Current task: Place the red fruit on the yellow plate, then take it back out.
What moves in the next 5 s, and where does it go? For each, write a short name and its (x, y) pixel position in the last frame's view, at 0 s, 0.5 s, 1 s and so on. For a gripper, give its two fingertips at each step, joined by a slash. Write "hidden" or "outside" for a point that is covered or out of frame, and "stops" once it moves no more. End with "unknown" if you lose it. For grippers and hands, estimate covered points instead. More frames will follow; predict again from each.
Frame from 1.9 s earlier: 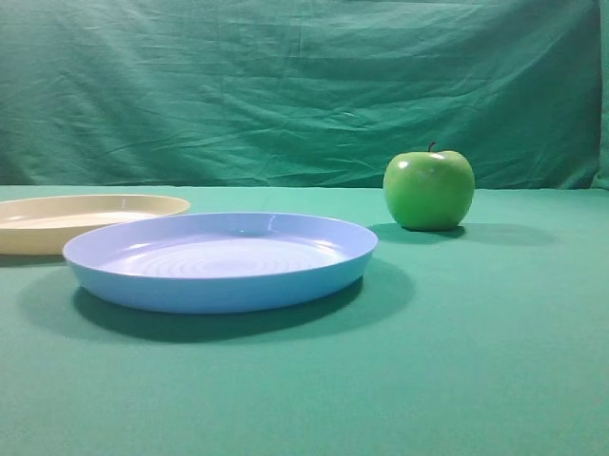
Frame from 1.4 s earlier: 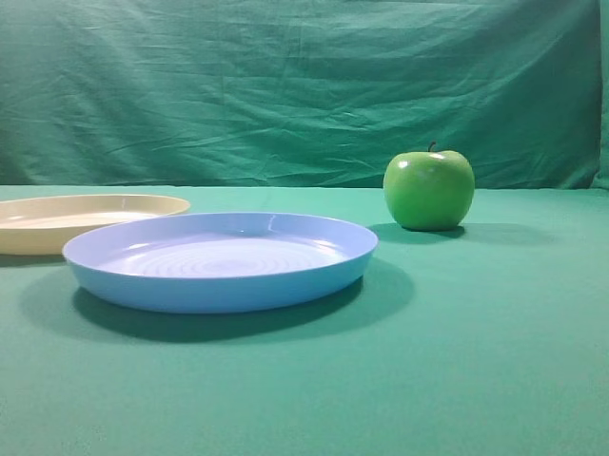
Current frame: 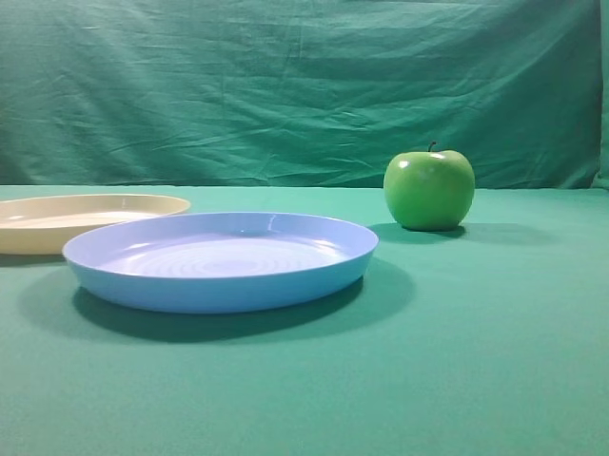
red and yellow peach: hidden hidden hidden hidden hidden hidden hidden (456, 60) (270, 89) (134, 146) (102, 195)
black robot gripper: outside outside outside outside outside outside outside (409, 82)/(475, 57) (230, 103)/(291, 82) (97, 154)/(157, 136) (58, 183)/(139, 170)

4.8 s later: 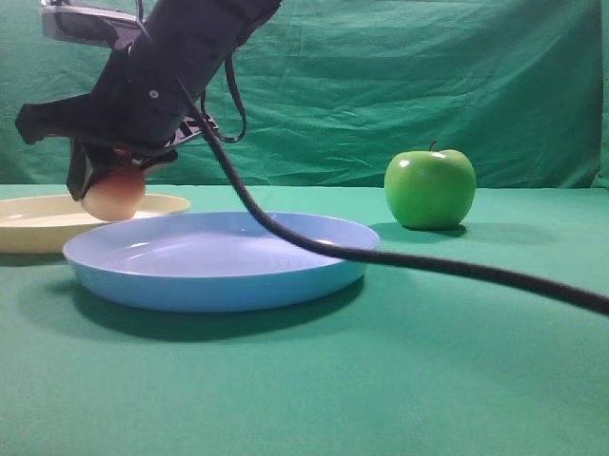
red and yellow peach: (113, 191) (91, 199) stops
black robot gripper: (76, 199)/(136, 181) (39, 166)/(142, 158) outside outside outside outside outside outside outside outside outside

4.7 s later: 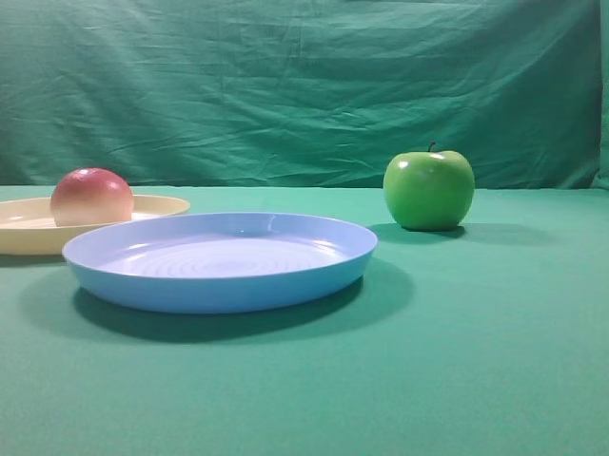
black robot gripper: outside outside outside outside outside outside outside (237, 36)/(250, 39) (112, 108)/(152, 112) (47, 147)/(150, 153) (61, 163)/(142, 164)

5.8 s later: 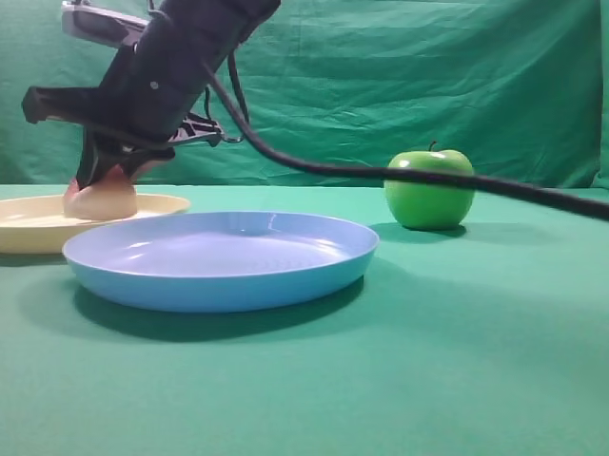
red and yellow peach: (101, 192) hidden hidden (604, 152) (600, 203) (601, 241) stops
black robot gripper: (81, 188)/(129, 181) outside outside outside (594, 231)/(607, 220) (556, 163)/(570, 162) (509, 76)/(522, 87) outside outside outside outside

